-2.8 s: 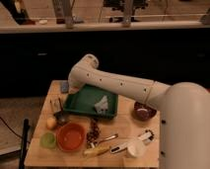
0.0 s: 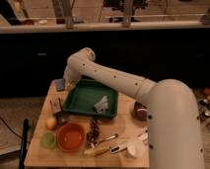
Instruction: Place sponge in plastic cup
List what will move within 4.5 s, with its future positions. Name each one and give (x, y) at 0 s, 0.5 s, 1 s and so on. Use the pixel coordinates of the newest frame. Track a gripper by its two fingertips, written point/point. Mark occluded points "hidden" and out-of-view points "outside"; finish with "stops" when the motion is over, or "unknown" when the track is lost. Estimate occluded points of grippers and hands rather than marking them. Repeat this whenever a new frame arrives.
blue sponge: (60, 84) (60, 84) (59, 86) (55, 93) (50, 102) (46, 114) (44, 125) (43, 131) (43, 136) (44, 138)
robot's right gripper: (65, 86)/(65, 85) (65, 86)/(65, 85) (63, 87)/(63, 85) (59, 93)/(59, 91) (55, 102)/(54, 100) (49, 114)/(48, 112) (47, 126)/(45, 125) (46, 133)/(44, 132) (46, 137)/(44, 137) (47, 141)/(43, 139)

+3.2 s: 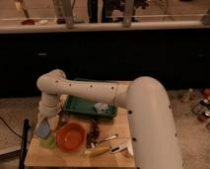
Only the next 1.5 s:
blue sponge: (43, 129) (43, 133) (44, 137) (45, 138)
robot's right gripper: (46, 130)/(44, 129) (45, 135)/(43, 134) (46, 139)/(44, 138) (51, 141)/(41, 139)

